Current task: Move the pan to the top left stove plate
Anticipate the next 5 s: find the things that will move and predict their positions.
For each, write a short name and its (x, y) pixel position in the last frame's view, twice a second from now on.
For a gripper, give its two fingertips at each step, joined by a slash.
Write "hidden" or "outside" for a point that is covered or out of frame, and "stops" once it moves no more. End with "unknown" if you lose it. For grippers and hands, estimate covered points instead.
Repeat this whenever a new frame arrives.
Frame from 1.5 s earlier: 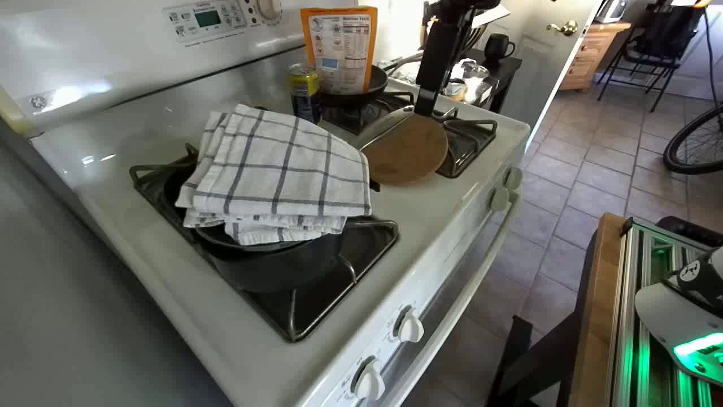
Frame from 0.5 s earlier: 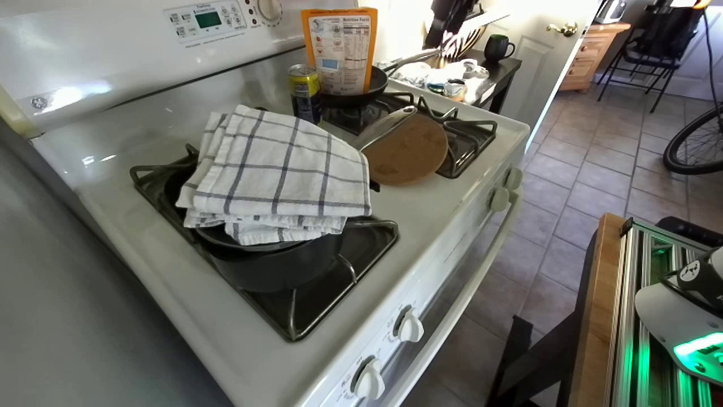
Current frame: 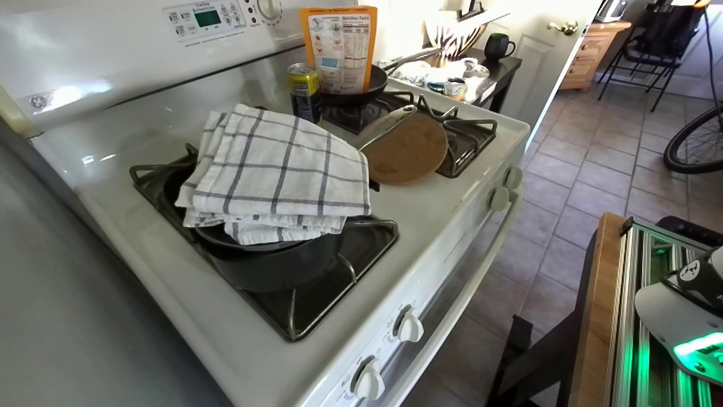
gripper: outside outside outside outside/(426, 10) (419, 32)/(438, 40) (414, 50)/(432, 60) (408, 56)/(426, 67) (404, 52)/(420, 65) (399, 64)/(412, 78) (401, 73)/(409, 81) (399, 78)/(400, 79)

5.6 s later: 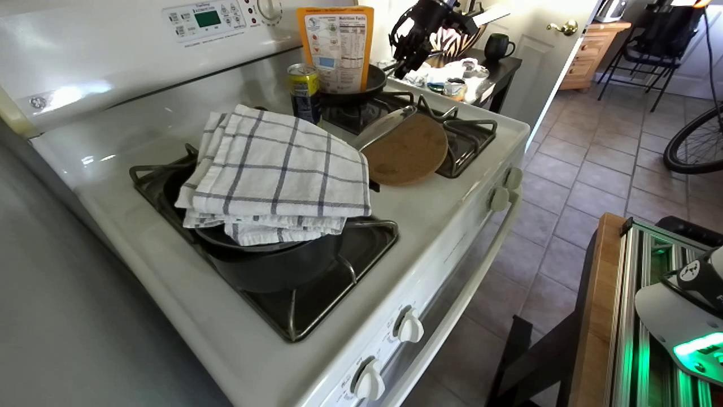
dark frying pan: (350, 83) (353, 84) (355, 86) (357, 87) (353, 79) (356, 66) (355, 44) (355, 22) (353, 3) (326, 3) (270, 2)
orange food pouch: (337, 50) (339, 53) (342, 56) (344, 58) (337, 51) (340, 29) hidden hidden hidden hidden hidden
gripper: (397, 80)/(399, 81) (397, 75)/(398, 76) (398, 78)/(400, 79) (406, 76)/(408, 77) (404, 71)/(405, 71) (409, 61)/(411, 61) (417, 30)/(419, 30) outside outside outside outside

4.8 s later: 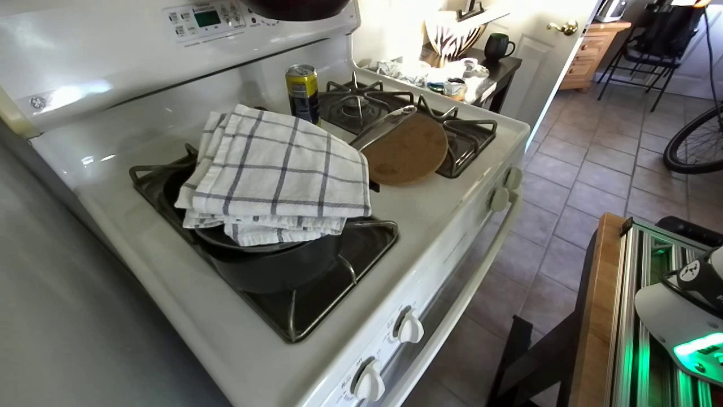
dark frying pan: (297, 1) (229, 2) (224, 18) (224, 35) (224, 63) (223, 83) (229, 99) (232, 117) (227, 131) (224, 139) (225, 141)
orange food pouch: hidden hidden hidden (181, 11) (158, 37) (147, 47) (146, 60) (143, 83) (144, 100) (147, 102) (151, 102)
gripper: outside outside outside (323, 7)/(324, 4) (319, 53)/(319, 51) (316, 81)/(315, 79) (318, 99)/(317, 97) (315, 118)/(314, 116) (305, 136)/(303, 135) (301, 148)/(299, 147) (313, 149)/(308, 147)

